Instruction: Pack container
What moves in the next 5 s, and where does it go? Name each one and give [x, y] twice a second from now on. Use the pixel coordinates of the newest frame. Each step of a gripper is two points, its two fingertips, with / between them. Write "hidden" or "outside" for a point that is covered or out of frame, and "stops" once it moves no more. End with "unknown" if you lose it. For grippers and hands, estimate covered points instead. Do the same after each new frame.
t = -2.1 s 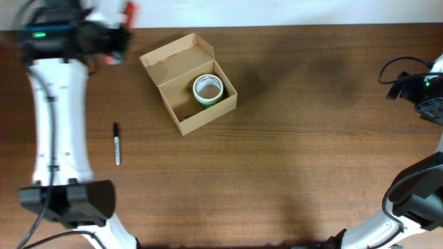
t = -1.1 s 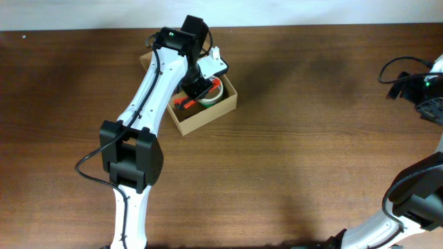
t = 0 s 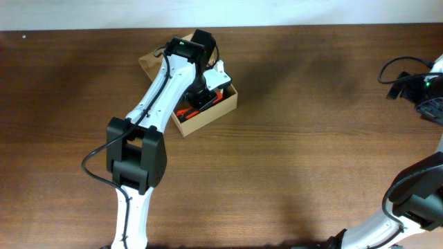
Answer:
grey marker with black cap: hidden hidden [116, 144] [116, 144] [116, 144] [117, 144] [111, 126] [143, 94] [193, 74] [194, 99] [197, 108]
robot's left gripper: [202, 103]/[206, 108] [197, 97]/[203, 104] [123, 67]/[141, 75] [81, 118]/[100, 113] [109, 143]/[126, 140] [114, 141]/[125, 139] [117, 140]/[118, 139] [120, 43]/[120, 43] [202, 72]/[202, 73] [200, 96]/[200, 96] [201, 99]/[201, 100]

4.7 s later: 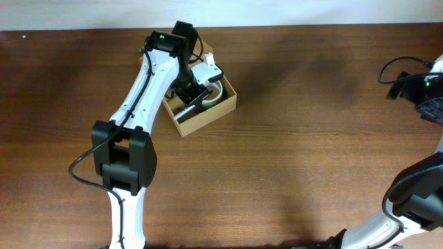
cardboard box with hinged lid: [188, 86] [188, 86] [188, 88] [188, 90] [188, 90] [188, 90] [188, 90] [190, 87] [198, 80] [202, 79] [203, 79]
dark pen: [195, 110] [195, 110] [196, 114] [198, 120] [198, 120] [198, 120] [198, 120] [195, 118] [194, 110] stops
robot's left gripper: [199, 101]/[199, 101] [206, 103]/[207, 104] [208, 114]/[208, 115] [206, 104]/[212, 110] [186, 44]/[200, 53] [125, 59]/[133, 59] [128, 97]/[132, 95] [149, 90]/[155, 87] [156, 76]/[164, 73] [156, 84]/[164, 80] [145, 62]/[153, 55]
robot's right gripper: [389, 97]/[421, 115] [389, 97]/[421, 115] [389, 97]/[421, 115] [389, 97]/[421, 115] [389, 97]/[421, 115] [376, 85]/[384, 90] [304, 86]/[304, 86] [296, 93]/[296, 93] [295, 91]/[295, 91] [282, 86]/[282, 86] [269, 73]/[269, 73]

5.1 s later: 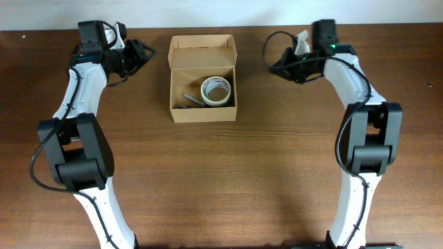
cardboard box with hinged lid: [203, 79] [203, 79] [203, 79] [203, 79] [203, 78] [203, 75] [203, 74] [198, 68] [197, 68] [198, 72] [197, 76]
robot's left gripper: [147, 58]/[155, 50] [162, 47]/[163, 45] [166, 55]/[166, 55] [171, 58]/[171, 58] [177, 61]/[177, 61] [176, 54]/[176, 54] [176, 54]/[176, 54] [176, 50]/[176, 50] [176, 44]/[176, 44] [176, 44]/[176, 44] [176, 40]/[176, 40]
robot's right gripper: [270, 68]/[270, 68] [260, 62]/[260, 62] [253, 71]/[253, 71] [243, 73]/[243, 73] [241, 69]/[241, 69] [240, 63]/[240, 63] [236, 63]/[236, 63] [223, 57]/[223, 57] [226, 55]/[226, 55] [231, 52]/[231, 52] [230, 45]/[230, 45]

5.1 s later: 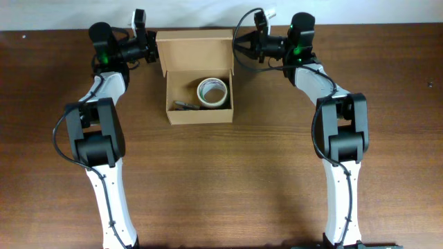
cardboard box with hinged lid: [197, 77] [195, 83] [195, 88] [197, 95] stops
robot's left gripper: [177, 38]/[177, 38] [184, 34]/[184, 34] [183, 31]/[183, 31] [180, 37]/[180, 37] [168, 46]/[168, 46] [174, 56]/[174, 56] [181, 74]/[181, 74] [182, 71]/[182, 71] stops
robot's right gripper: [230, 43]/[230, 43] [215, 38]/[215, 38] [213, 38]/[213, 38] [204, 40]/[204, 40] [202, 43]/[202, 43] [204, 35]/[204, 35] [211, 12]/[211, 12] outside outside outside outside

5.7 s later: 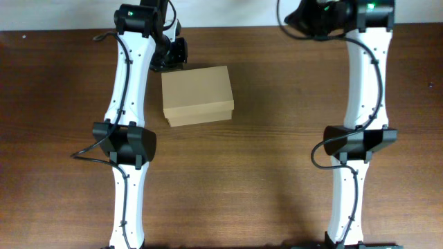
robot's left gripper: [183, 66]/[183, 66] [173, 53]/[173, 53] [163, 46]/[163, 46] [166, 85]/[166, 85] [171, 99]/[171, 99] [171, 100]/[171, 100] [128, 30]/[131, 30] [51, 31]/[81, 24] [38, 35]/[84, 25] stops
robot's right gripper: [284, 23]/[284, 23] [282, 42]/[282, 42] [255, 59]/[255, 59] [242, 74]/[242, 74] [232, 97]/[232, 97] [231, 102]/[231, 102] [267, 32]/[267, 32] [318, 26]/[320, 25] [326, 7]/[342, 7] outside [312, 26]/[358, 24]

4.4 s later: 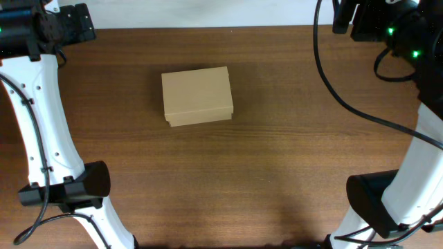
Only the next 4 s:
robot's right gripper: outside [315, 25]/[361, 23] [320, 22]/[367, 22] [380, 11]/[441, 11] [344, 88]/[393, 86] [330, 131]/[372, 129] [339, 142]/[379, 148] [327, 148]/[363, 154] [327, 148]/[363, 154]

